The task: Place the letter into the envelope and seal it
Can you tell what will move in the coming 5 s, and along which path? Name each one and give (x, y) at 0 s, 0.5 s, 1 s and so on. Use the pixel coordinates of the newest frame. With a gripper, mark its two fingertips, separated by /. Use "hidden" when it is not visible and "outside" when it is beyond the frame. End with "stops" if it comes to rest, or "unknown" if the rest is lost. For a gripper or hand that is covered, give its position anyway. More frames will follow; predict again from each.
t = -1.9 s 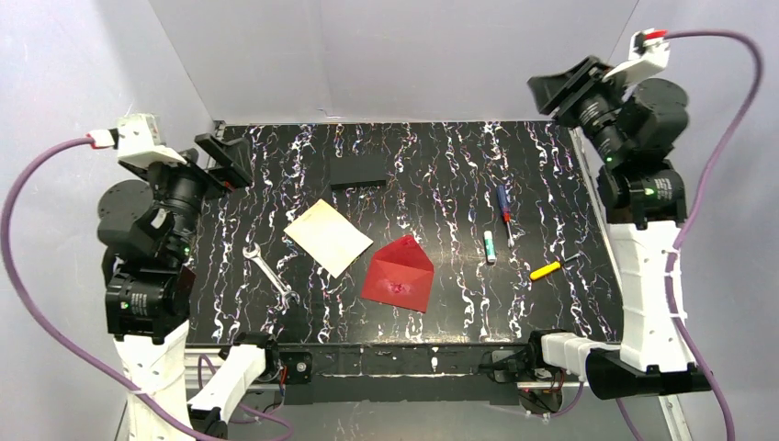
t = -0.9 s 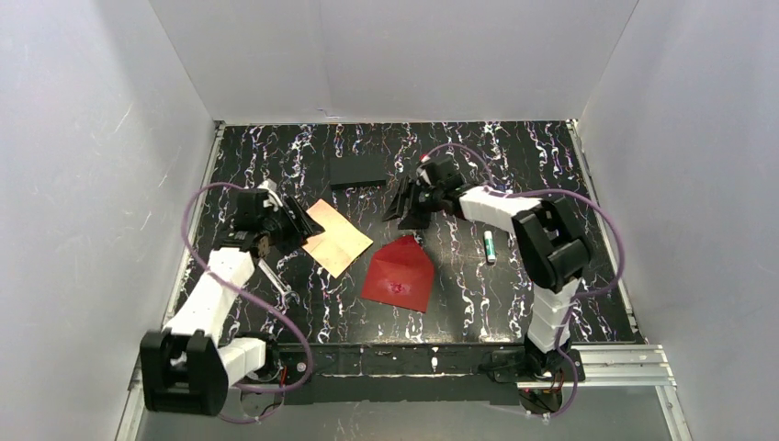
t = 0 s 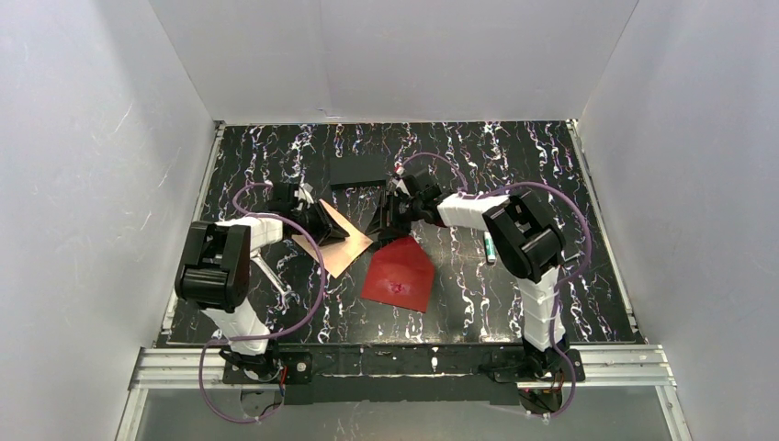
cream paper letter: (329, 238) (330, 239) (329, 241) (328, 208) (331, 156) (331, 129) (327, 132) (329, 139) (344, 140) (353, 143) (355, 144)
robot's left gripper: (347, 237)/(349, 235) (347, 243)/(348, 241) (347, 243)/(350, 240) (326, 212)/(346, 194) (297, 183)/(310, 157) (314, 172)/(298, 134) (334, 158)/(312, 123) (312, 145)/(311, 143) (328, 134)/(328, 134) (340, 140)/(340, 140) (337, 142)/(337, 142)
robot's right gripper: (366, 232)/(379, 237) (361, 238)/(371, 241) (363, 243)/(366, 244) (355, 222)/(355, 222) (347, 144)/(347, 144) (347, 120)/(347, 120) (344, 119)/(344, 119) (350, 128)/(350, 128) (370, 131)/(380, 145) (381, 119)/(378, 131) (382, 123)/(382, 125)

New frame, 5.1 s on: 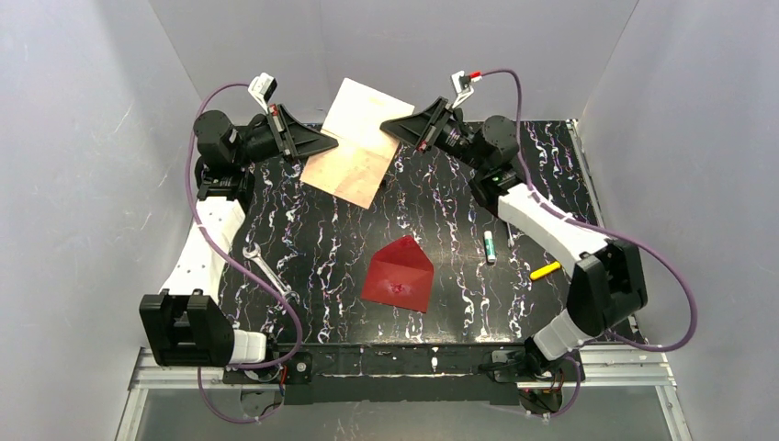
cream paper letter: (355, 144) (355, 140) (354, 142) (345, 160) (339, 181) (339, 202) (335, 196) (349, 178) (367, 174) (363, 190) (364, 192)
robot's left gripper: (337, 141)/(337, 141) (340, 141)/(340, 141) (340, 140)/(340, 140) (339, 138)/(339, 138) (334, 152)/(334, 152) (339, 172)/(339, 172) (339, 173)/(338, 173) (296, 156)/(299, 153) (313, 154)/(321, 154) (355, 171)/(358, 173) (358, 180)/(359, 181)
robot's right gripper: (383, 123)/(384, 123) (394, 124)/(394, 124) (379, 144)/(387, 126) (374, 163)/(371, 137) (365, 159)/(369, 136) (363, 193)/(360, 174) (355, 199)/(355, 199) (366, 170)/(366, 170) (371, 175)/(371, 175) (363, 186)/(363, 186) (361, 184)/(361, 184)

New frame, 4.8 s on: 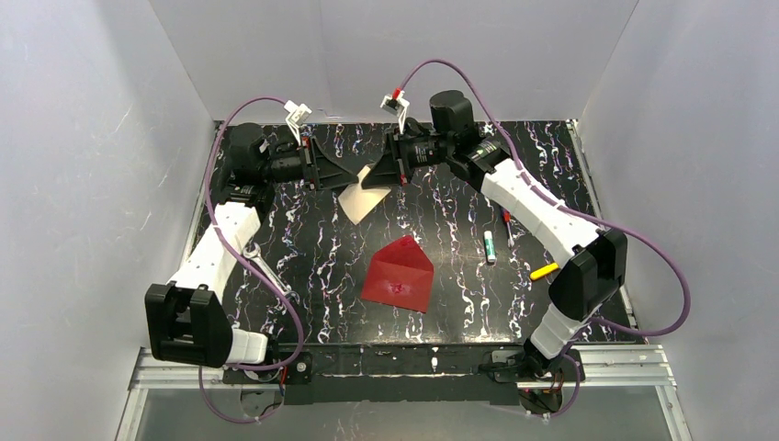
cream paper letter: (364, 194) (364, 190) (364, 186) (364, 174) (355, 134) (352, 116) (354, 116) (355, 123) (388, 159) (438, 203) (465, 227)
robot's left gripper: (358, 178)/(359, 178) (358, 187)/(357, 188) (357, 190)/(357, 190) (359, 180)/(359, 180) (350, 139)/(350, 139) (346, 119)/(346, 119) (349, 122)/(349, 122) (349, 123)/(349, 122) (296, 193)/(322, 178) (322, 291)/(346, 281) (374, 311)/(389, 309)
robot's right gripper: (361, 185)/(361, 185) (362, 185)/(362, 185) (365, 174)/(365, 174) (371, 162)/(383, 155) (379, 131)/(383, 137) (379, 110)/(372, 115) (365, 109)/(363, 112) (358, 117)/(358, 117) (394, 155)/(394, 155) (442, 208)/(442, 208) (467, 225)/(467, 225)

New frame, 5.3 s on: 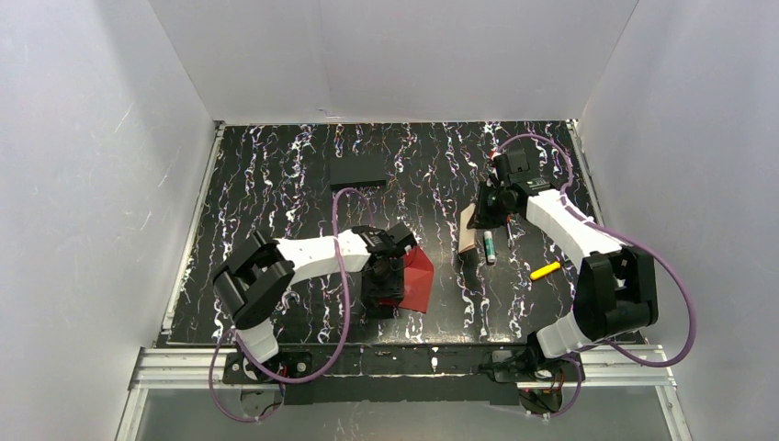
cream paper letter: (467, 228) (465, 228) (446, 233) (430, 243) (425, 255) (426, 261) (419, 260) (415, 259) stops
red envelope: (400, 277) (406, 269) (408, 266) (409, 266) (406, 266) (410, 266) (411, 264) stops
robot's left gripper: (380, 305)/(396, 304) (371, 274)/(386, 273) (363, 256)/(386, 255) (369, 279)/(381, 276) (373, 280)/(385, 277) (383, 282)/(393, 277) (386, 281)/(396, 276) (385, 280)/(395, 274) (376, 269)/(388, 263) (378, 263)/(390, 257) (383, 261)/(393, 256)
robot's right gripper: (469, 225)/(469, 225) (470, 224)/(470, 224) (448, 225)/(448, 225) (429, 243)/(429, 243) (429, 253)/(429, 253) (431, 259)/(431, 259) (423, 262)/(423, 262) (410, 253)/(419, 256) (415, 246)/(432, 249) (419, 248)/(430, 249) (411, 250)/(417, 251)

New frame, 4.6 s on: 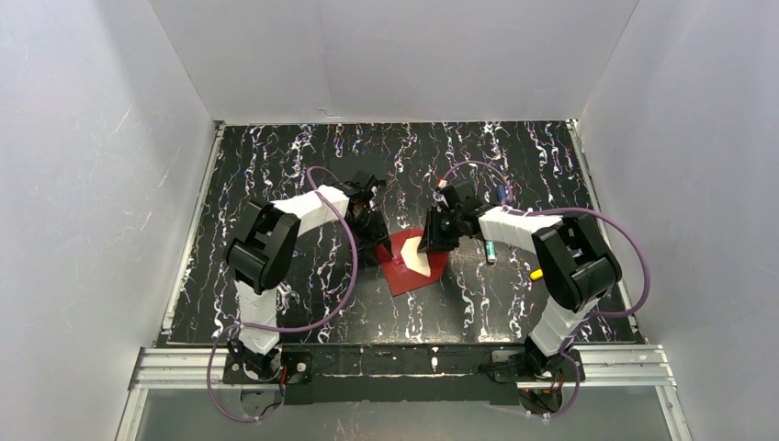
green and white glue stick: (489, 247) (489, 247) (489, 247) (489, 247) (489, 247) (489, 247) (489, 247) (489, 247) (489, 247) (488, 247) (477, 226)
robot's left gripper: (380, 262)/(392, 256) (383, 261)/(394, 256) (383, 261)/(394, 257) (375, 257)/(392, 251) (370, 267)/(384, 261) (379, 264)/(393, 257) (383, 244)/(396, 237) (363, 232)/(384, 225) (356, 224)/(381, 216) (355, 224)/(379, 216) (358, 220)/(386, 210)
robot's right gripper: (418, 249)/(427, 250) (409, 251)/(415, 252) (402, 249)/(408, 250) (418, 218)/(436, 220) (437, 257)/(457, 258) (430, 257)/(441, 260) (428, 252)/(438, 256) (462, 228)/(485, 234) (481, 246)/(501, 250) (481, 239)/(496, 240) (479, 222)/(487, 224)

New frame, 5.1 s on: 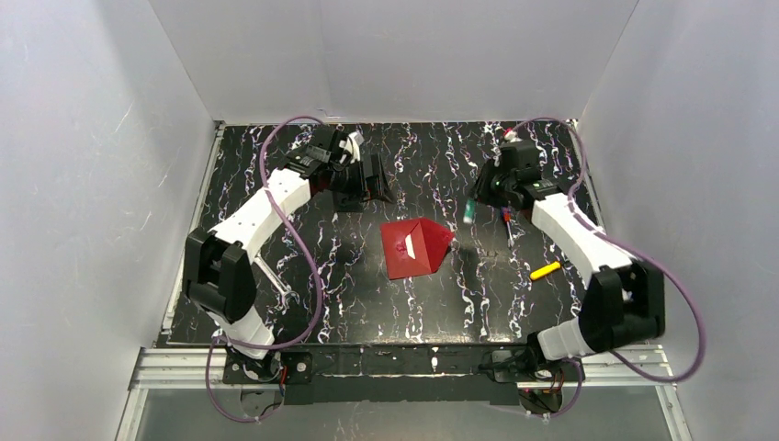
green and white glue stick: (470, 208) (428, 176) (422, 178) (418, 187) (414, 192) (407, 194) (399, 199) stops
robot's left gripper: (366, 210)/(395, 200) (421, 200)/(435, 190) (428, 199)/(437, 193) (428, 202)/(430, 201) (417, 209)/(420, 209) (414, 207)/(416, 207) (399, 220)/(401, 220) stops
robot's right gripper: (468, 196)/(475, 198) (429, 164)/(433, 168) (422, 167)/(426, 171) (420, 171)/(429, 181) (414, 177)/(421, 184) (417, 177)/(419, 179) (456, 147)/(458, 151) (469, 204)/(475, 205) (478, 208)/(484, 208) (477, 213)/(482, 213) (475, 216)/(481, 216)

